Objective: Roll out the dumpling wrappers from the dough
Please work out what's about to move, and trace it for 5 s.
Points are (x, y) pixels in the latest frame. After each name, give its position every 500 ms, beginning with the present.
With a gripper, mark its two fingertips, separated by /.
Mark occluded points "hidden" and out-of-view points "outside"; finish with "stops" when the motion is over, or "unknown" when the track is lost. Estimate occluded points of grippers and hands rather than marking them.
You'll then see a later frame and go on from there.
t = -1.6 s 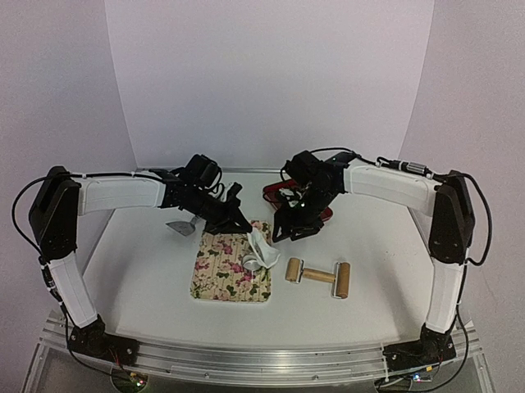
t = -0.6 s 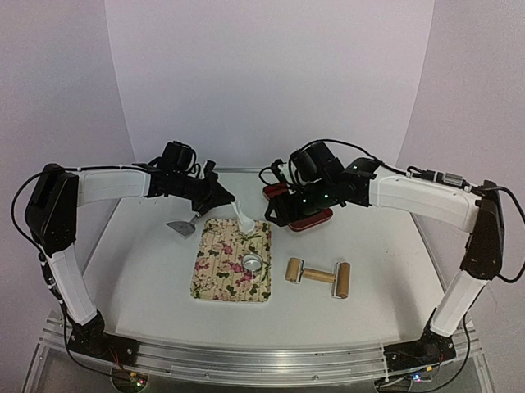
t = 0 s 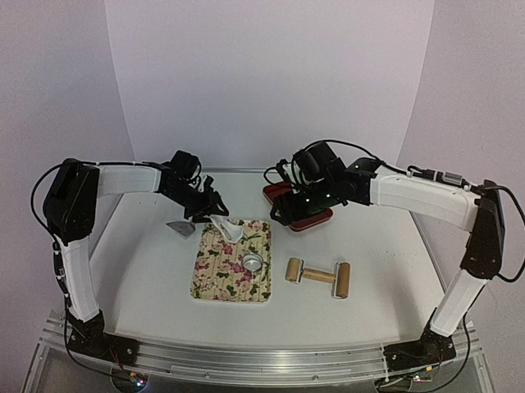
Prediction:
white dough sheet with hole: (227, 229) (219, 233) (216, 234) (216, 234) (216, 234) (216, 234) (216, 234) (216, 234) hidden (216, 234) (216, 234)
round white dough wrapper: (252, 264) (252, 264) (252, 264) (252, 264) (251, 261) (248, 246) (246, 237) (247, 237) (230, 252) stops
metal ring cutter: (252, 263) (252, 263) (252, 263) (252, 263) (251, 261) (248, 246) (246, 238) (246, 239) (245, 247) (262, 239) (317, 232)
left gripper: (210, 220)/(229, 214) (194, 217)/(216, 209) (188, 221)/(212, 212) (189, 228)/(213, 216) (192, 221)/(215, 209) (211, 224)/(234, 214) (227, 235)/(247, 226) (230, 241)/(248, 238) (225, 252)/(245, 248) (216, 236)/(243, 230) (193, 236)/(219, 223)
right gripper: (272, 216)/(285, 225) (261, 228)/(273, 234) (256, 242)/(264, 246) (255, 255)/(259, 258) (256, 254)/(259, 257) (254, 240)/(257, 243) (253, 229)/(256, 233) (252, 229)/(255, 232) (249, 237)/(252, 240) (266, 231)/(270, 234) (322, 224)/(326, 228)

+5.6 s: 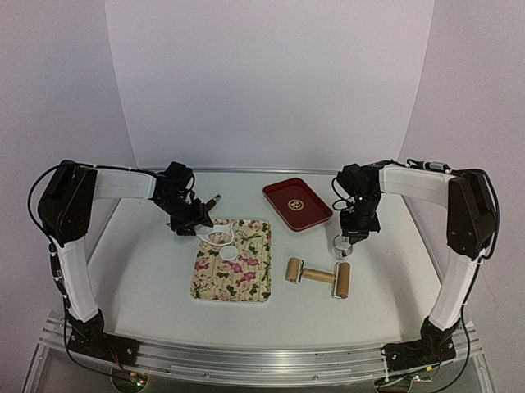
white dough sheet with hole: (216, 234) (218, 233) (224, 230) stops
metal ring cutter: (343, 246) (341, 244) (342, 246) (346, 252) (351, 256) stops
metal spatula with wooden handle: (193, 219) (193, 219) (193, 219) (193, 219) (193, 219) (193, 219) (193, 219) (193, 220) (213, 223) (258, 258) (263, 270)
left gripper: (195, 234)/(213, 226) (201, 231)/(216, 225) (209, 221)/(225, 214) (209, 211)/(228, 203) (195, 196)/(219, 188) (199, 196)/(218, 195) (199, 206)/(212, 205) (202, 210)/(209, 208) (227, 212)/(235, 209) (279, 249)/(288, 244) (287, 261)/(296, 256)
right gripper: (346, 239)/(351, 243) (345, 237)/(350, 242) (346, 239)/(351, 244) (349, 245)/(356, 249) (350, 246)/(365, 247) (350, 236)/(366, 237) (353, 234)/(369, 235) (349, 223)/(366, 225) (322, 192)/(339, 200) (307, 201)/(320, 216) (305, 232)/(314, 247)

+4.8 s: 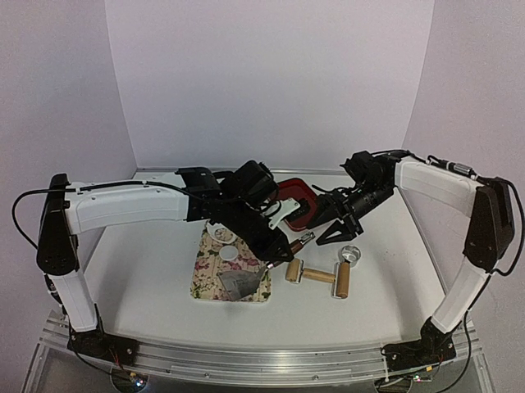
round white dough wrapper: (229, 253) (229, 253) (229, 253) (229, 253) (229, 253) (228, 253) (225, 253) (223, 255) (214, 257) (208, 257) (207, 258)
metal spatula with wooden handle: (261, 271) (269, 269) (278, 254) (284, 242) (273, 240) (264, 238) (257, 239) (254, 244) (243, 248) (236, 249) (233, 252)
left gripper: (284, 261)/(293, 256) (292, 261)/(301, 256) (266, 247)/(282, 242) (212, 224)/(237, 218) (190, 239)/(210, 233) (198, 242)/(208, 239) stops
right gripper: (307, 228)/(317, 243) (301, 241)/(307, 255) (304, 231)/(311, 241) (303, 223)/(311, 230) (288, 223)/(296, 230) (278, 221)/(285, 228) (273, 224)/(279, 230) (269, 228)/(276, 235) (258, 231)/(264, 238) (253, 236)/(259, 242) (252, 240)/(258, 247)

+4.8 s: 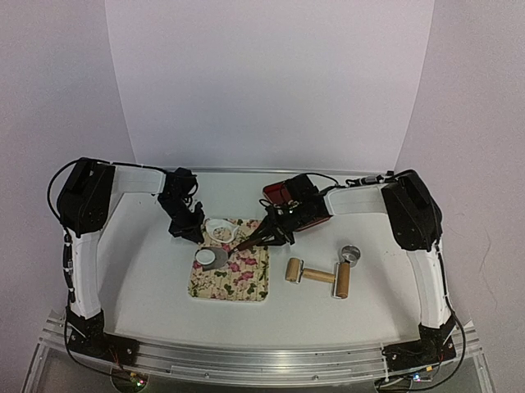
round white dough wrapper: (205, 257) (209, 258) (214, 239) (231, 201) (287, 193) (307, 200) (308, 211) stops
metal spatula with wooden handle: (231, 251) (235, 251) (242, 235) (259, 200) (312, 192) (327, 195) (326, 200) (341, 191) (364, 191) (368, 215) (369, 221)
left gripper: (198, 243)/(203, 241) (196, 237)/(209, 233) (186, 217)/(207, 209) (161, 204)/(187, 192) (153, 203)/(180, 191) (151, 204)/(176, 192) (149, 205)/(175, 193) (145, 205)/(171, 192) (141, 204)/(168, 191) stops
right gripper: (250, 238)/(256, 245) (255, 240)/(261, 247) (264, 224)/(270, 233) (285, 192)/(289, 201) (332, 184)/(337, 193) (343, 186)/(348, 192) (336, 190)/(342, 194) (347, 181)/(353, 185) (373, 183)/(379, 188) (379, 209)/(385, 217) (382, 214)/(389, 224)

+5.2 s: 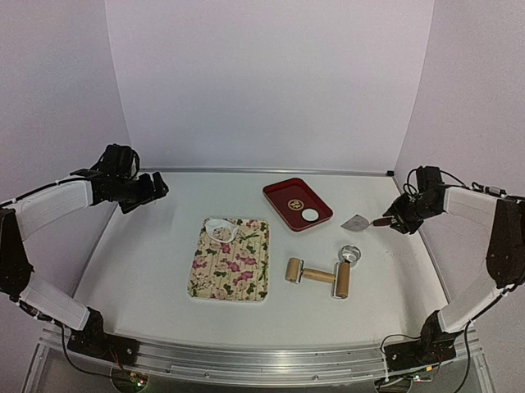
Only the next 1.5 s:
left gripper: (140, 204)/(168, 192) (139, 205)/(168, 191) (134, 198)/(159, 187) (126, 174)/(144, 170)
right gripper: (383, 215)/(390, 227) (388, 213)/(405, 232) (403, 203)/(425, 220) (422, 191)/(443, 202)

